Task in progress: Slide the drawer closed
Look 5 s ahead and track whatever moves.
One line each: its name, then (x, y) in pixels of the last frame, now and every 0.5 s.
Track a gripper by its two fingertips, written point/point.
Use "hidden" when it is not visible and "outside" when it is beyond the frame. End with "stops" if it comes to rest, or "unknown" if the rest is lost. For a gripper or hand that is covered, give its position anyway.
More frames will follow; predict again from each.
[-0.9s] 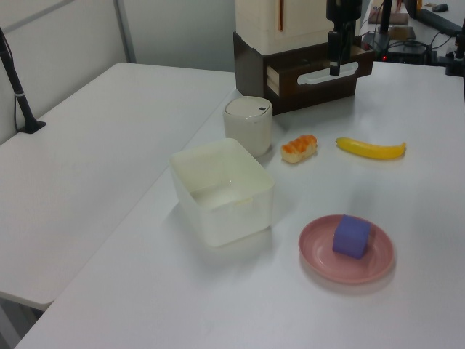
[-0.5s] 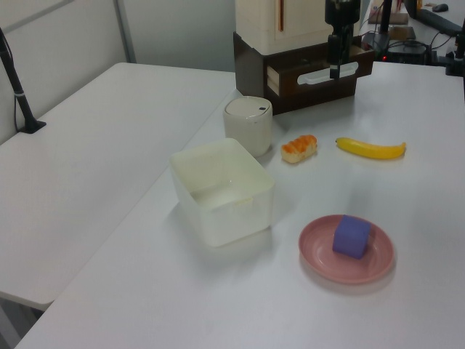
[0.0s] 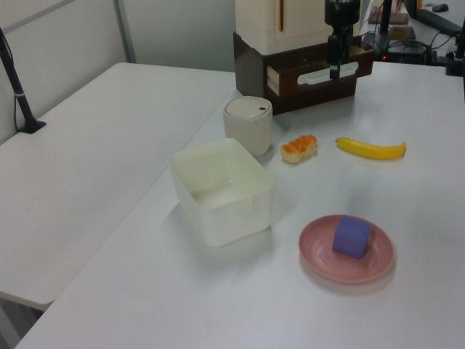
dark wooden drawer with white handle: (321, 70) (321, 70) (321, 70) (321, 70) (321, 70) (316, 65) (311, 61) stops
gripper: (343, 64)/(335, 78) (342, 68)/(336, 79) (339, 77)/(339, 78) (336, 87)/(336, 87) (332, 99)/(332, 99) (329, 84)/(329, 84) (327, 79)/(327, 79) (315, 80)/(314, 80) (315, 88)/(310, 92) (335, 73)/(323, 88) (342, 57)/(330, 74)

